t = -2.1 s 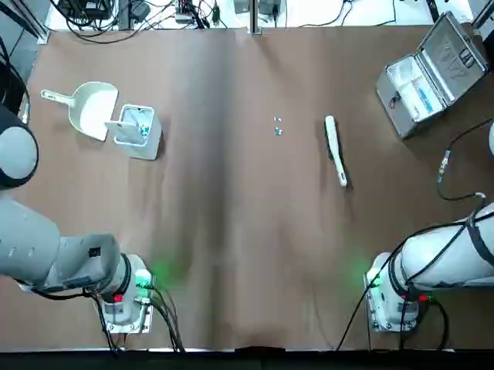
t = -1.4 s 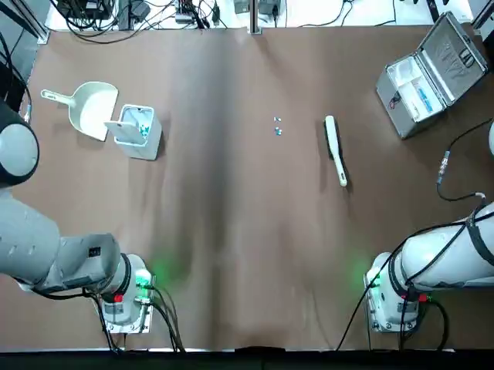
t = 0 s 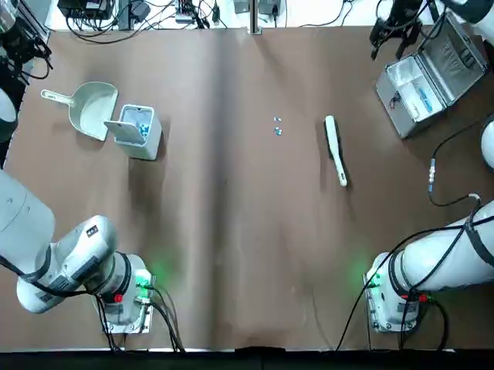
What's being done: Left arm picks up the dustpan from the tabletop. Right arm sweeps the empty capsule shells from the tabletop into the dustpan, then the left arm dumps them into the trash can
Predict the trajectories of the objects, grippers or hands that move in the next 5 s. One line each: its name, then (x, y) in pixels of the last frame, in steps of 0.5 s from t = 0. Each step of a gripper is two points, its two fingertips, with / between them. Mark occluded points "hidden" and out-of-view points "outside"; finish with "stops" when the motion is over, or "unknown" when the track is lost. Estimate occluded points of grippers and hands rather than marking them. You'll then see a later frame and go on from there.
pale green dustpan: (89, 108) (89, 108) (89, 108) (89, 108) (89, 108) (89, 108) (85, 113) (79, 100) (85, 76) (112, 59) (157, 64)
left gripper: (29, 85)/(52, 68) (45, 94)/(60, 73) (55, 105)/(67, 84) (50, 108)/(62, 88) (51, 109)/(61, 91) (53, 105)/(59, 94) (54, 103)/(57, 98) (46, 89)/(49, 83) (48, 62)/(51, 57) (72, 44)/(75, 38) (117, 56)/(120, 49)
right gripper: (373, 59)/(398, 59) (360, 99)/(383, 98) (347, 121)/(370, 118) (335, 139)/(356, 135) (330, 157)/(351, 153) (327, 164)/(347, 160) (328, 166)/(347, 162) (329, 168)/(344, 164) (330, 169)/(342, 166) stops

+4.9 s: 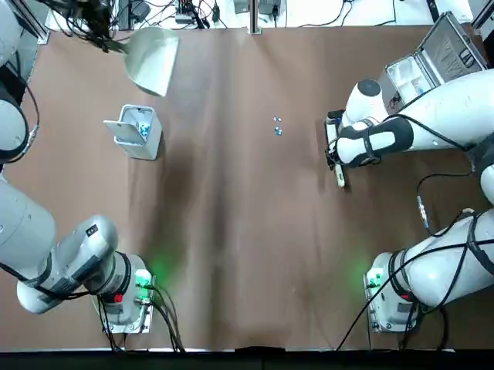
pale green dustpan: (146, 59) (187, 75) (211, 92) (234, 113) (242, 121) (247, 122) (248, 120) (250, 119) stops
white hand brush: (334, 150) (334, 150) (334, 150) (334, 150) (334, 150) (333, 148) (332, 137) (325, 121) (305, 126) (290, 128) (283, 131)
left gripper: (106, 51)/(109, 44) (148, 68)/(150, 61) (175, 86)/(177, 80) (201, 107)/(203, 101) (212, 113)/(214, 107) (218, 115)/(220, 108) (219, 113)/(221, 107) (220, 112)/(223, 106) stops
right gripper: (331, 170)/(341, 166) (332, 170)/(341, 166) (333, 168)/(342, 165) (333, 166)/(343, 164) (333, 166)/(343, 164) (333, 164)/(342, 162) (331, 154)/(340, 152) (324, 139)/(333, 137) (301, 142)/(310, 142) (286, 144)/(295, 144) (279, 147)/(288, 147)

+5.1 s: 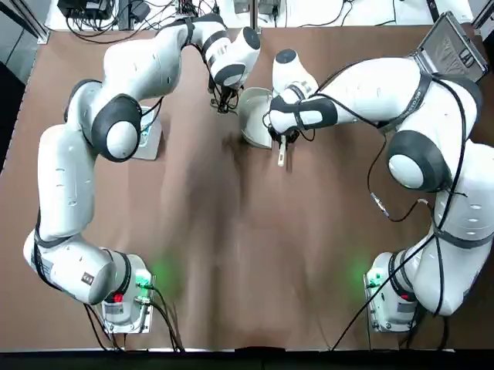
pale green dustpan: (252, 116) (252, 116) (252, 116) (252, 116) (252, 116) (252, 116) (252, 116) (252, 116) (252, 114) (253, 111) (253, 105)
white hand brush: (283, 131) (279, 130) (275, 129) (272, 128) (267, 130) (265, 128) (264, 125) (263, 122) (266, 115) (269, 108) (280, 94)
left gripper: (223, 113)/(225, 106) (223, 113)/(225, 106) (223, 113)/(225, 106) (223, 113)/(225, 106) (223, 113)/(225, 106) (223, 113)/(225, 106) (223, 113)/(225, 106) (223, 112)/(225, 106) (222, 110)/(224, 104) (221, 108)/(224, 102) (220, 103)/(222, 96)
right gripper: (279, 147)/(287, 147) (275, 146)/(284, 146) (271, 146)/(280, 146) (268, 145)/(276, 145) (264, 146)/(272, 146) (261, 145)/(270, 145) (260, 142)/(269, 142) (259, 139)/(268, 139) (261, 132)/(270, 133) (263, 126)/(272, 126) (272, 111)/(281, 112)

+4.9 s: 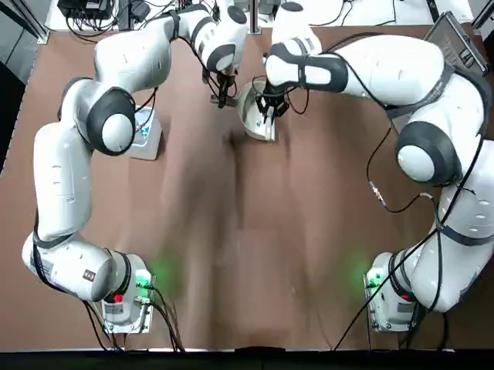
pale green dustpan: (253, 109) (252, 91) (239, 67) (215, 50) (190, 33) (168, 25) (150, 28) (125, 35) (113, 34) (117, 46) (117, 63)
white hand brush: (271, 103) (304, 67) (328, 61) (336, 83) (344, 105) (340, 123) (329, 133) (323, 138) (322, 141) stops
blue and white capsule shells: (260, 117) (259, 100) (244, 77) (217, 61) (189, 45) (166, 35) (147, 36) (125, 40) (110, 36) (114, 44) (111, 64)
left gripper: (221, 106)/(223, 100) (218, 93)/(220, 86) (204, 74)/(206, 67) (179, 60)/(181, 53) (155, 46)/(157, 39) (133, 36)/(135, 29) (113, 33)/(116, 26) (89, 34)/(92, 27) (75, 32)/(79, 25) (79, 33)/(83, 27) (78, 39)/(84, 34)
right gripper: (264, 121)/(273, 122) (295, 85)/(304, 86) (321, 80)/(330, 81) (332, 101)/(341, 100) (342, 121)/(352, 119) (339, 139)/(348, 136) (329, 149)/(338, 146) (322, 154)/(331, 152) (320, 158)/(330, 156) stops

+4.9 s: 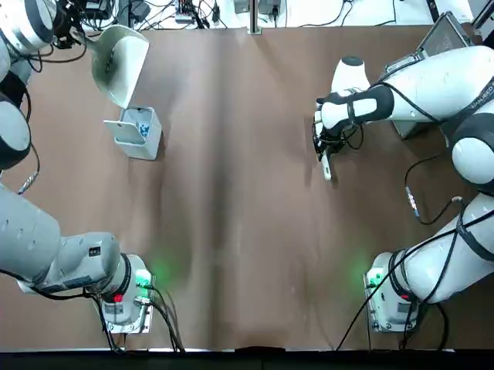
pale green dustpan: (117, 62) (117, 70) (118, 75) (120, 78) (120, 78) (117, 77) (106, 69) (92, 58) (91, 57) (90, 58) (86, 81)
blue and white capsule shells: (110, 59) (112, 91) (122, 116) (140, 127) (142, 129) stops
left gripper: (78, 39)/(83, 34) (79, 40)/(85, 35) (82, 41)/(87, 37) (85, 44)/(90, 39) (84, 44)/(90, 40) (80, 41)/(85, 37) (67, 35)/(73, 30) (55, 35)/(60, 28) (55, 46)/(58, 39) (54, 58)/(57, 50) (51, 78)/(54, 71)
right gripper: (319, 161)/(333, 157) (317, 146)/(335, 146) (327, 108)/(346, 110) (354, 42)/(374, 44) (374, 15)/(396, 14) outside outside outside outside outside outside

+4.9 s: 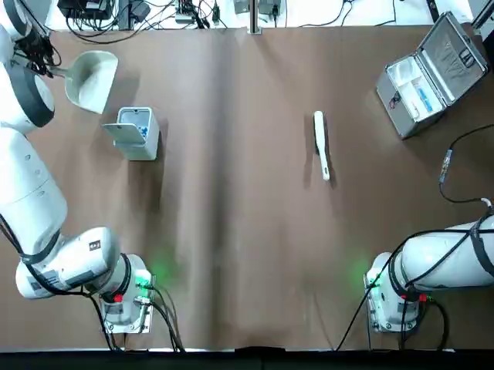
pale green dustpan: (86, 79) (85, 95) (88, 101) (92, 106) stops
left gripper: (51, 76)/(54, 69) (51, 87)/(54, 80) (54, 94)/(57, 87) (58, 101)/(61, 94) (56, 106)/(63, 90) (51, 92)/(59, 71) (44, 73)/(54, 50) (33, 42)/(47, 23) (27, 18)/(42, 6) outside outside

